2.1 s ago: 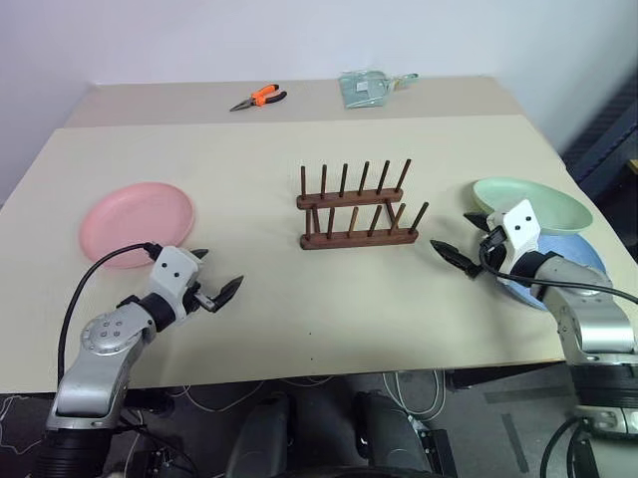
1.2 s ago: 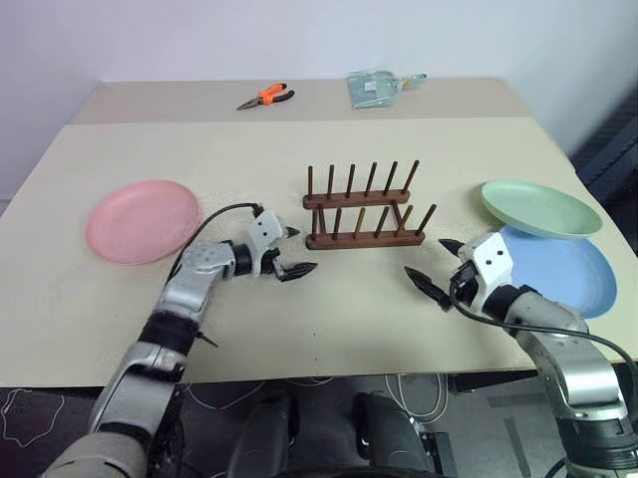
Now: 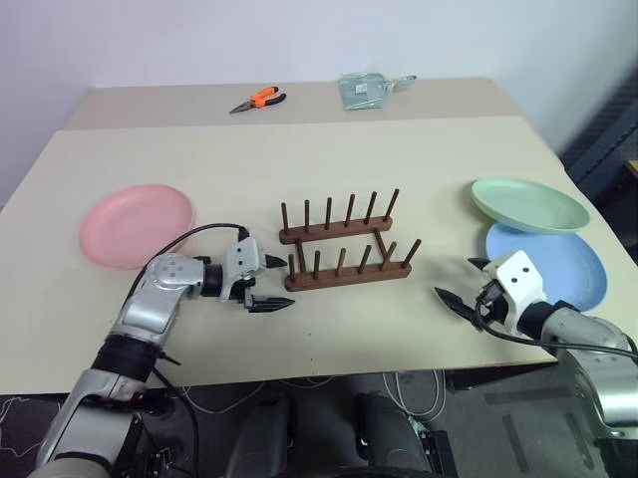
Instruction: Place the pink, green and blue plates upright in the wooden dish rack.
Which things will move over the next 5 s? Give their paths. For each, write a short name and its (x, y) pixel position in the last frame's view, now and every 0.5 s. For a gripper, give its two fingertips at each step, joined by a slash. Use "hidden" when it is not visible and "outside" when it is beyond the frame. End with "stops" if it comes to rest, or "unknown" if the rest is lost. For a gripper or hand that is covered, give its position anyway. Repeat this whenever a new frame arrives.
wooden dish rack: (345, 246) (352, 243) (349, 217) stops
pink plate: (141, 225) (141, 225) (141, 225) (141, 225) (141, 225) (223, 177) (305, 129) (347, 119) (382, 127) (417, 134) (415, 151)
left gripper: (288, 263)/(295, 302) (292, 299)/(295, 303) (278, 243)/(288, 250) (171, 221)/(202, 232) (106, 239)/(113, 245) (175, 182)/(182, 185) (245, 125)/(251, 125) (274, 135)/(282, 137) (284, 193)/(295, 205) (293, 252)/(309, 273) (308, 257)/(324, 280)
right gripper: (434, 287)/(468, 259) (403, 291)/(407, 286) (387, 258)/(396, 247) (359, 278)/(383, 240) (349, 277)/(370, 238) (344, 227)/(359, 204) (339, 177)/(348, 169) (345, 169)/(352, 167) (376, 160)/(383, 159) (407, 151)/(415, 151) (449, 174)/(455, 171)

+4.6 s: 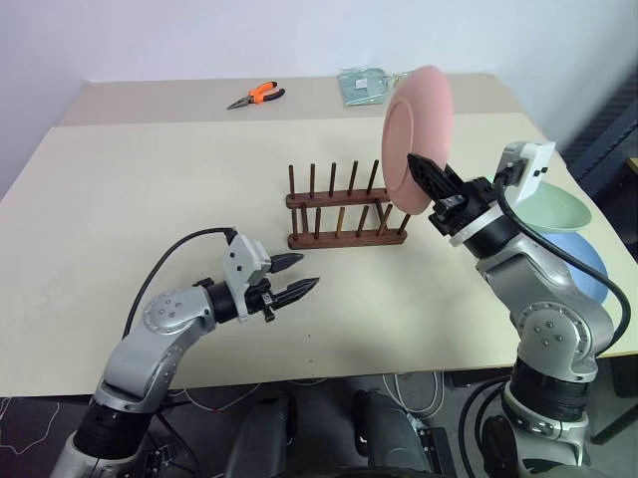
pink plate: (418, 139) (415, 154) (412, 168) (410, 176) stops
green plate: (535, 208) (537, 207) (538, 205) (545, 195) (541, 92) (433, 81) (367, 149) (362, 174) stops
blue plate: (550, 269) (550, 269) (550, 269) (550, 269) (550, 269) (550, 269) (550, 269) (550, 269) (550, 269) (555, 226) (518, 144)
left gripper: (304, 256)/(320, 278) (309, 257)/(325, 280) (315, 259)/(330, 282) (318, 262)/(332, 286) (298, 247)/(315, 268) (277, 242)/(295, 262) (273, 248)/(291, 267) (277, 251)/(295, 270) (290, 254)/(307, 275) (300, 256)/(316, 278) (291, 250)/(308, 272)
right gripper: (408, 154)/(416, 153) (460, 179)/(465, 176) (511, 203)/(514, 198) (533, 223)/(535, 216) (520, 119)/(527, 116) (428, 93)/(438, 92) (364, 140)/(374, 140) (363, 136)/(389, 123) (434, 200)/(470, 179) (495, 220)/(520, 206) (482, 144)/(495, 141)

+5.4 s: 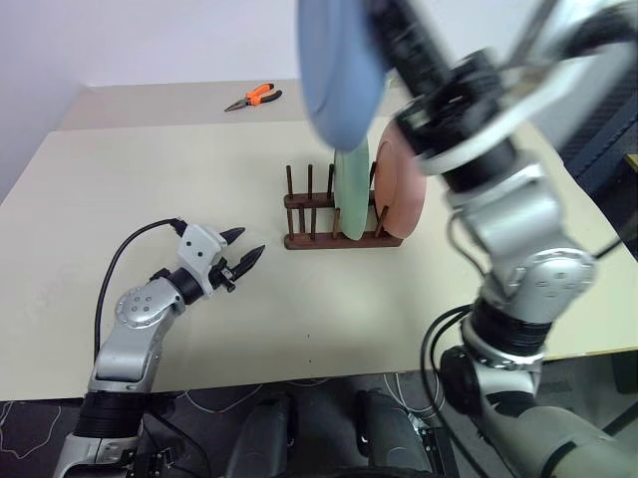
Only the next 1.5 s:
blue plate: (344, 45) (295, 140) (302, 172) (309, 177)
left gripper: (245, 228)/(265, 245) (239, 244)/(259, 261) (248, 247)/(268, 264) (247, 244)/(267, 261)
right gripper: (363, 0)/(378, 0) (290, 101)/(299, 101) (301, 97)/(316, 91) (432, 41)/(477, 13)

